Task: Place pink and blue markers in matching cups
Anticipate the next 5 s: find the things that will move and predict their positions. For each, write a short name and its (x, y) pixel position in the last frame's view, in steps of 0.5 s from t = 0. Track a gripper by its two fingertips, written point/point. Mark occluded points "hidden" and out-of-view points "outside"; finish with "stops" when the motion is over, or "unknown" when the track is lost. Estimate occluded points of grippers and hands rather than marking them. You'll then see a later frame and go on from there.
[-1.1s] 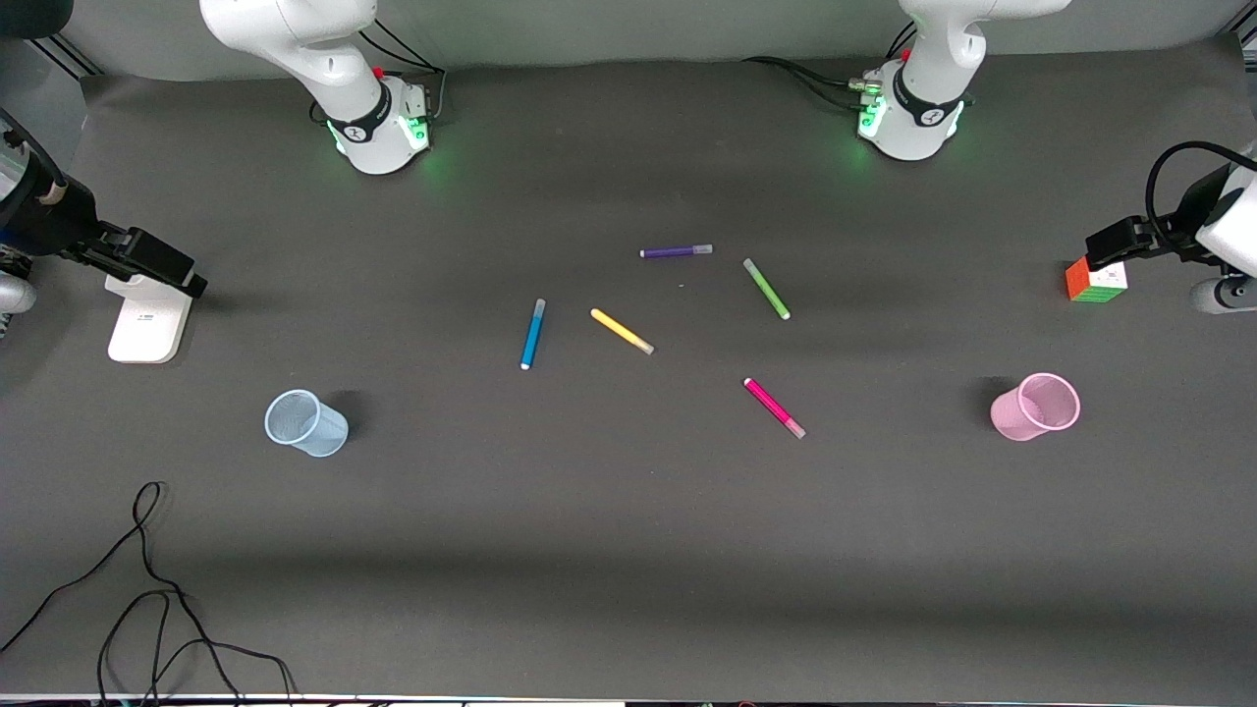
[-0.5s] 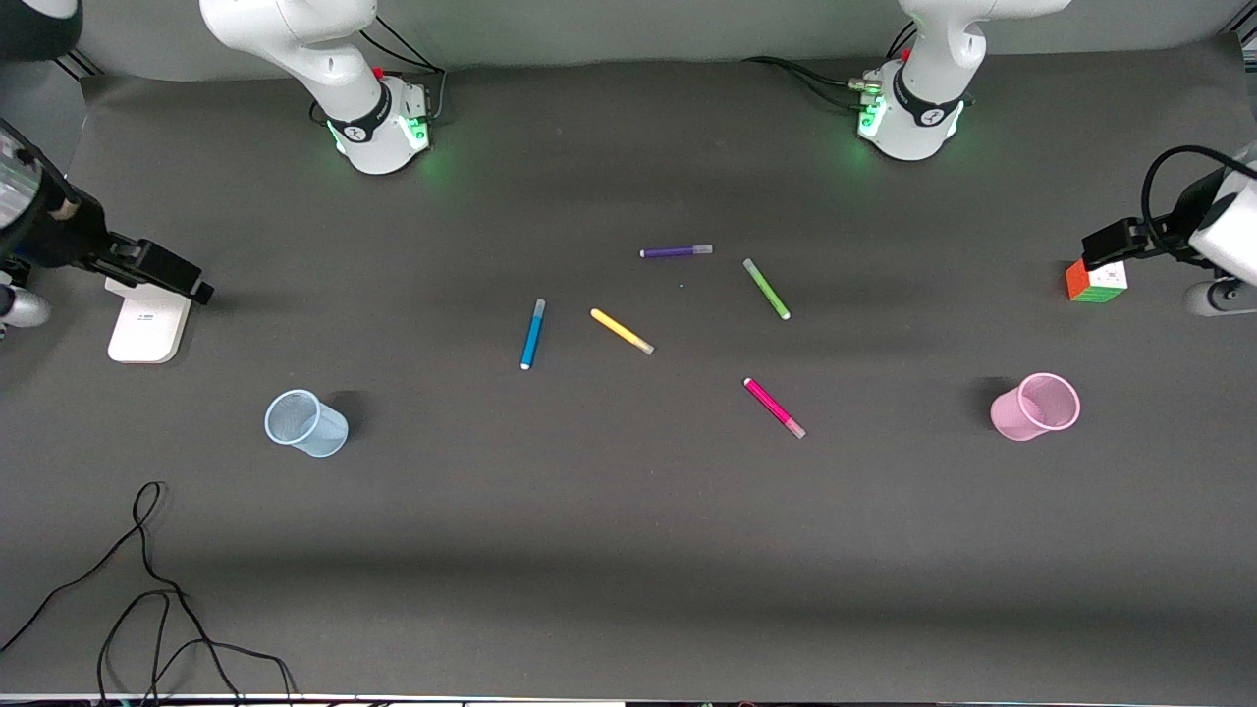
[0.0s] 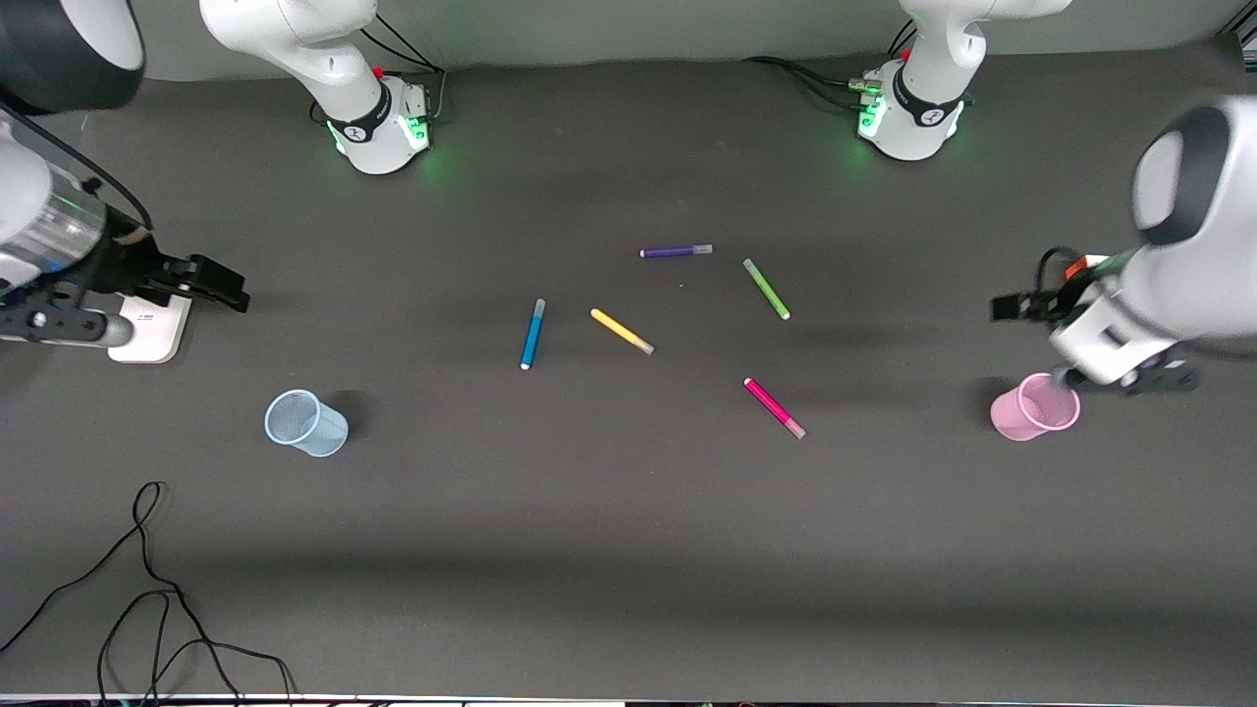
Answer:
blue marker: (532, 334) (532, 334) (532, 334) (532, 334) (532, 334) (532, 334) (533, 335) (519, 346) (433, 377) (253, 432) (242, 434)
pink marker: (774, 409) (774, 409) (774, 409) (774, 409) (774, 409) (774, 409) (773, 408) (796, 390) (904, 349) (1071, 347) (1054, 383)
robot's left gripper: (1002, 311)/(1077, 309) (859, 367)/(918, 349) (774, 398)/(814, 363) (751, 401)/(783, 368) (745, 400)/(768, 376) (749, 395)/(763, 381) (749, 395)/(756, 387) (762, 378)/(769, 371) (884, 334)/(893, 324) (1062, 329)/(1068, 320) (1045, 369)/(1048, 362)
robot's right gripper: (172, 299)/(243, 305) (292, 325)/(355, 326) (395, 339)/(449, 341) (461, 345)/(509, 348) (482, 357)/(529, 361) (498, 355)/(535, 361) (519, 356)/(529, 358) (517, 364)/(526, 366) (423, 389)/(434, 392) (220, 445)/(230, 450) (214, 442)/(224, 446)

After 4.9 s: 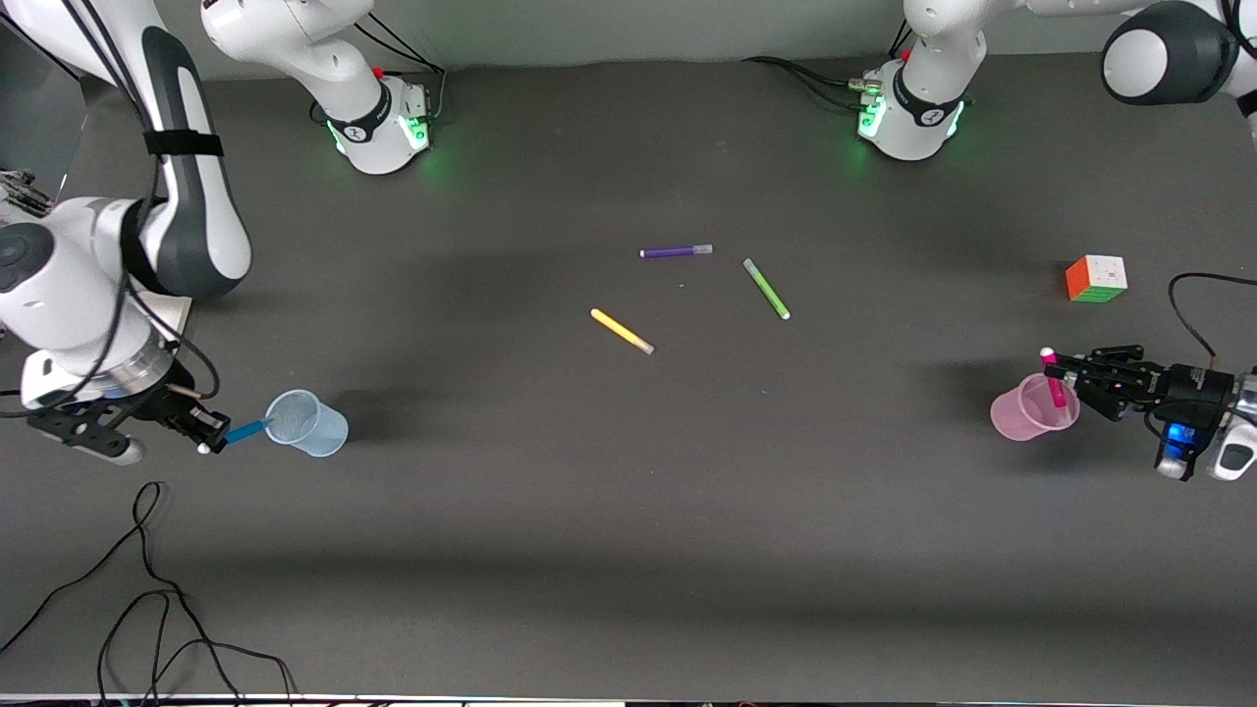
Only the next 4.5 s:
blue marker: (238, 434) (267, 431) (301, 426) stops
pink marker: (1055, 381) (1047, 392) (1033, 403) stops
robot's left gripper: (1046, 367)/(1050, 360) (1040, 375)/(1043, 368) (1040, 378)/(1044, 367) (1057, 388)/(1076, 355) (1063, 358)/(1112, 335) (1080, 271)/(1156, 253) (1083, 253)/(1166, 237) (1059, 241)/(1141, 228) stops
robot's right gripper: (209, 443)/(219, 447) (237, 439)/(246, 442) (250, 433)/(292, 443) (228, 416)/(283, 430) (183, 366)/(243, 385) (135, 340)/(196, 361) (117, 329)/(177, 351) (103, 309)/(164, 329) (115, 306)/(178, 324) (146, 292)/(212, 304)

